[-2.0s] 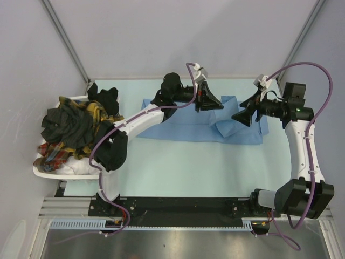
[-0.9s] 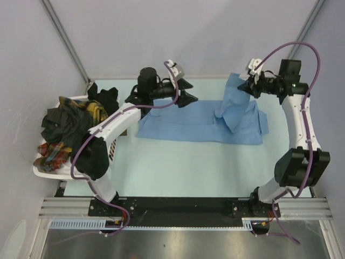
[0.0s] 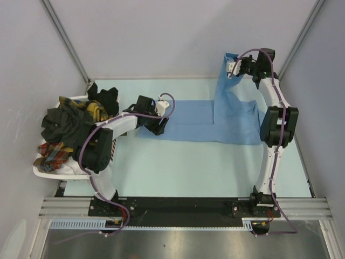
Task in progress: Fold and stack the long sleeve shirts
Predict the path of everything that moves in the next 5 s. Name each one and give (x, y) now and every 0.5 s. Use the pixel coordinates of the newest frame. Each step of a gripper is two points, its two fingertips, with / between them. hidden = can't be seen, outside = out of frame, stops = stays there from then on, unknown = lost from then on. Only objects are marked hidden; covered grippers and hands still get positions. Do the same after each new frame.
light blue long sleeve shirt: (209, 115) (209, 115) (206, 118) (206, 118) (204, 119) stops
robot's left gripper: (155, 125)/(163, 132) (160, 123)/(167, 130) (177, 90)/(185, 98) (162, 94)/(172, 99) (146, 98)/(158, 102) (143, 103)/(154, 108) (139, 109)/(151, 112) (137, 107)/(149, 111) (145, 105)/(155, 111) (137, 101)/(149, 108) (135, 108)/(148, 115)
robot's right gripper: (233, 60)/(233, 59) (226, 61)/(226, 61) (212, 72)/(212, 72) (210, 71)/(210, 71) (197, 93)/(197, 93) (186, 100)/(186, 100) (175, 101)/(175, 101) (168, 112)/(179, 108) (205, 101)/(207, 101) (183, 116)/(184, 116) (165, 118)/(170, 116)

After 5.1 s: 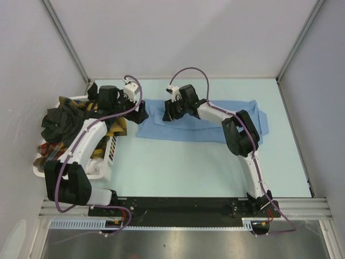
light blue long sleeve shirt: (203, 121) (203, 121) (203, 121) (203, 121) (201, 119) (201, 125) (200, 129) (200, 130) (198, 134) (196, 140) (195, 143)
robot's left gripper: (136, 108)/(148, 115) (148, 121)/(152, 132) (146, 128)/(146, 141) (146, 130)/(146, 136) (144, 139)/(144, 139) (159, 166)/(159, 166) (179, 171)/(178, 176) (154, 130)/(158, 134) (157, 147)/(157, 147) (157, 164)/(160, 165) (171, 123)/(176, 124)
robot's right gripper: (164, 119)/(169, 117) (212, 116)/(218, 115) (249, 137)/(255, 140) (251, 144)/(256, 148) (253, 134)/(253, 134) (253, 119)/(253, 119) (248, 107)/(252, 108) (247, 121)/(251, 124) (240, 123)/(244, 126) (236, 117)/(240, 119) (235, 116)/(237, 117)

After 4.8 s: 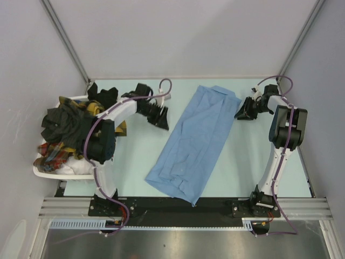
light blue long sleeve shirt: (195, 143) (196, 143) (195, 141) (194, 140) (194, 140) (194, 140) (194, 140) (194, 140) (194, 139) (194, 129) (194, 116)
robot's left gripper: (164, 128)/(169, 130) (176, 122)/(180, 123) (174, 127)/(174, 127) (169, 129)/(169, 129) (161, 115)/(165, 117) (160, 132)/(166, 149) (170, 170)/(165, 189) (177, 179)/(170, 191) (174, 186)/(174, 186) (176, 168)/(176, 168) (179, 118)/(179, 118)
robot's right gripper: (235, 117)/(237, 119) (234, 113)/(235, 113) (229, 104)/(229, 104) (214, 96)/(218, 97) (216, 96)/(219, 97) (215, 131)/(222, 127) (226, 183)/(221, 167) (222, 191)/(218, 184) (217, 183)/(217, 183) (216, 164)/(216, 164) (212, 118)/(212, 118)

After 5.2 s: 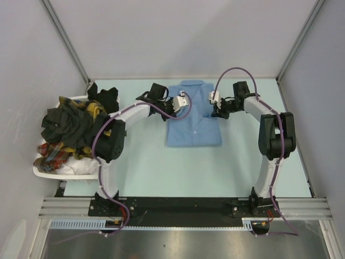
robot's left gripper: (176, 117)/(176, 117) (176, 112)/(176, 112) (172, 108)/(176, 116) (173, 121)/(179, 127) (179, 139)/(185, 137) (182, 133)/(187, 133) (185, 129)/(190, 127) (180, 126)/(185, 127) (187, 148)/(192, 148) (179, 151)/(185, 150) (183, 145)/(189, 143)
robot's right gripper: (212, 116)/(212, 116) (212, 111)/(212, 111) (219, 111)/(224, 102) (205, 126)/(208, 124) (202, 135)/(204, 136) (203, 127)/(205, 128) (199, 127)/(200, 128) (214, 117)/(216, 118) (201, 137)/(202, 139) (210, 141)/(213, 145) (201, 140)/(204, 144)

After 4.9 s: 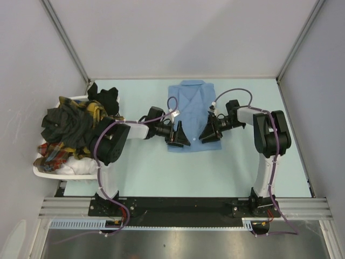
light blue long sleeve shirt: (194, 117) (194, 117) (194, 117) (194, 116) (194, 116) (194, 117) (194, 123) (194, 130) (195, 137) (192, 133) (192, 133)
robot's left gripper: (183, 145)/(190, 144) (180, 132)/(186, 133) (172, 118)/(179, 120) (180, 133)/(186, 131) (171, 127)/(179, 129) (186, 143)/(186, 155) (189, 145)/(189, 149) (189, 163)/(189, 163) (193, 164)/(193, 164) (185, 132)/(185, 132) (183, 129)/(184, 132)
robot's right gripper: (200, 139)/(202, 142) (199, 135)/(203, 140) (185, 133)/(188, 139) (186, 129)/(189, 136) (197, 122)/(199, 126) (191, 116)/(192, 117) (191, 127)/(192, 127) (191, 120)/(194, 121) (202, 118)/(205, 118) (213, 110)/(216, 110) (210, 123)/(214, 125)

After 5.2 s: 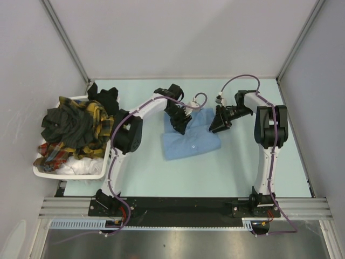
light blue long sleeve shirt: (191, 133) (191, 133) (191, 133) (192, 132) (194, 127) (194, 125) (194, 125) (194, 128) (194, 139) (194, 143) (194, 143)
robot's left gripper: (183, 130)/(184, 134) (167, 128)/(170, 134) (163, 132)/(167, 138) (166, 133)/(166, 133) (169, 123)/(169, 123) (164, 123)/(169, 126) (162, 140)/(169, 143) (174, 142)/(174, 142) (171, 155)/(171, 155) (167, 140)/(171, 144) (177, 135)/(178, 142)
robot's right gripper: (210, 130)/(213, 132) (213, 125)/(218, 127) (209, 126)/(212, 127) (213, 124)/(213, 124) (216, 117)/(216, 117) (217, 115)/(221, 117) (218, 130)/(223, 133) (217, 138)/(217, 138) (218, 157)/(218, 157) (226, 135)/(229, 135) (203, 119)/(205, 119)

